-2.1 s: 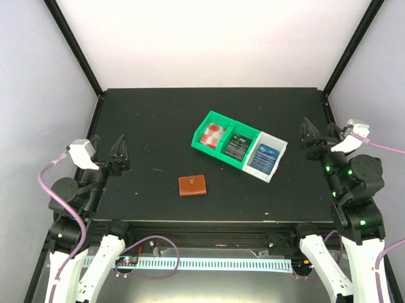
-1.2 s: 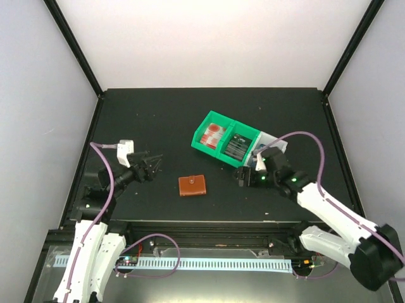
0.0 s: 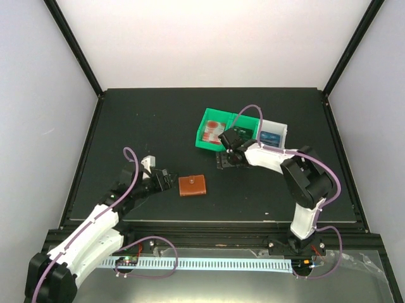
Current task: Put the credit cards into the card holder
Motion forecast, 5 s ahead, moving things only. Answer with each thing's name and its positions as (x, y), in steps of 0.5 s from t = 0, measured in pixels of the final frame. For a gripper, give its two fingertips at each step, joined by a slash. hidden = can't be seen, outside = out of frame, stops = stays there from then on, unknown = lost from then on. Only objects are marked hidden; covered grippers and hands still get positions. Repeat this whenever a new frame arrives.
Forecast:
left gripper: (172, 173)/(178, 175) (177, 180)/(181, 184) (181, 188)/(184, 192) (181, 187)/(184, 192) (183, 187)/(186, 191) (184, 186)/(187, 189) stops
right gripper: (217, 169)/(216, 153) (204, 179)/(201, 166) (201, 179)/(196, 170) (210, 186)/(205, 172) (203, 188)/(197, 174) (193, 191)/(186, 178) (193, 189)/(188, 177) (194, 187)/(190, 175) (197, 186)/(193, 173) (201, 183)/(198, 172) (200, 186)/(196, 175)

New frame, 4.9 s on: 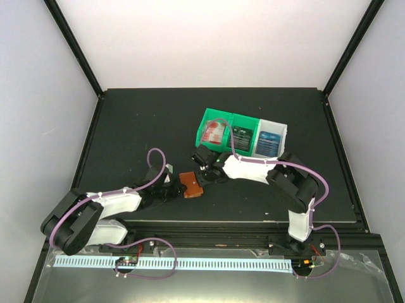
left gripper: (185, 185)/(187, 188) (186, 184)/(188, 188) (187, 182)/(190, 185) (191, 179)/(194, 182) (191, 179)/(194, 181) (186, 180)/(189, 183) (181, 183)/(184, 187) (182, 182)/(185, 186) (181, 180)/(184, 184) (180, 179)/(182, 184) (178, 178)/(181, 183)
right gripper: (200, 186)/(196, 175) (200, 187)/(196, 175) (203, 182)/(200, 174) (203, 180)/(201, 173) (203, 179)/(201, 172) (204, 178)/(202, 171) (202, 176)/(199, 169) (193, 175)/(190, 171) (190, 177)/(187, 172) (192, 181)/(189, 172) (195, 186)/(190, 173)

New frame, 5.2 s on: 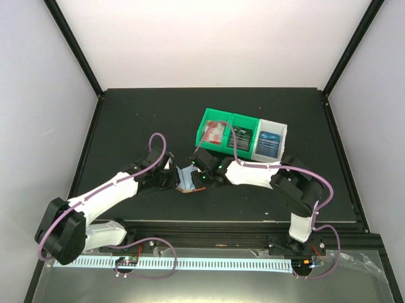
brown leather card holder: (189, 179) (191, 180) (193, 181) (195, 182) (194, 183) (193, 183) (194, 183) (197, 182) stops
left gripper: (177, 177)/(180, 182) (178, 178)/(181, 183) (180, 180)/(183, 185) (181, 182)/(184, 186) (174, 181)/(178, 187) (167, 180)/(173, 187) (170, 178)/(175, 185) (182, 176)/(185, 180) (194, 172)/(196, 176) (199, 172)/(201, 177) (202, 172)/(206, 177)
right gripper: (196, 187)/(191, 174) (199, 177)/(196, 164) (194, 182)/(190, 171) (189, 187)/(184, 177) (188, 189)/(182, 179) (187, 191)/(180, 181) (190, 186)/(183, 176) (198, 174)/(192, 164) (212, 158)/(207, 148) (228, 145)/(227, 139) (241, 135)/(242, 131)

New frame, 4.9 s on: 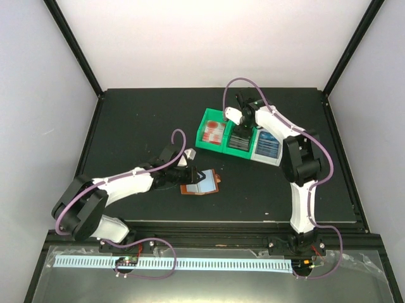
left gripper: (202, 172)/(206, 177) (202, 172)/(205, 177) (201, 172)/(204, 177) (202, 171)/(204, 175) (203, 162)/(206, 166) (206, 143)/(210, 149) (209, 137)/(213, 144) (208, 136)/(211, 142) stops

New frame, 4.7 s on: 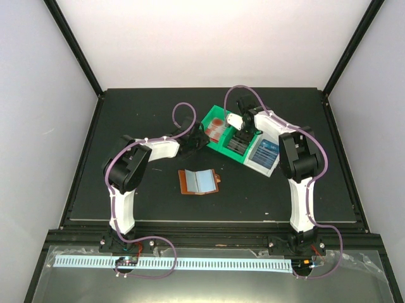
black credit card: (242, 138) (242, 138) (242, 138) (244, 135) (245, 134) (245, 133) (248, 120) (243, 118) (233, 132) (231, 137) (230, 136)
left gripper: (206, 134)/(209, 141) (206, 134)/(209, 141) (206, 134)/(209, 141) (207, 134)/(210, 140) (207, 133)/(211, 140) (208, 133)/(212, 140) (212, 126)/(216, 132) (222, 131)/(226, 135) (234, 139)/(237, 143) (236, 145)/(239, 149) (232, 145)/(235, 149)
right gripper: (242, 139)/(244, 135) (242, 139)/(244, 135) (242, 139)/(244, 136) (245, 134)/(246, 131) (246, 134)/(247, 131) (247, 132)/(248, 130) (249, 120)/(250, 117) (242, 120)/(242, 117) (233, 135)/(234, 132) (231, 140)/(232, 137) (231, 139)/(232, 137)

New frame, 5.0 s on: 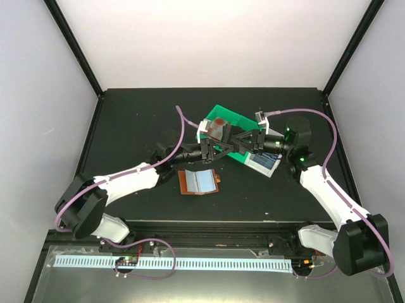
black credit card: (230, 136) (227, 133) (225, 133) (225, 130) (224, 128) (225, 129) (228, 131) (231, 117) (231, 126) (227, 155) (217, 179)
black credit card: (228, 136) (225, 133) (224, 134) (223, 132) (222, 130) (223, 131) (225, 136) (214, 149) (205, 155) (200, 163) (193, 184)
left gripper: (232, 145)/(234, 148) (227, 140)/(229, 143) (225, 141)/(228, 144) (225, 139)/(227, 142) (225, 138)/(227, 141) (225, 140)/(227, 143) (227, 144)/(230, 147) (218, 146)/(220, 148) (209, 149)/(211, 151) (203, 158)/(205, 161) (192, 180)/(194, 184)
right gripper: (231, 139)/(232, 136) (233, 141)/(234, 138) (231, 141)/(232, 138) (231, 139)/(232, 137) (231, 138)/(232, 135) (232, 135)/(232, 132) (233, 134)/(234, 131) (234, 116)/(235, 114) (233, 125)/(233, 123) (227, 154)/(228, 151) (217, 176)/(217, 173)

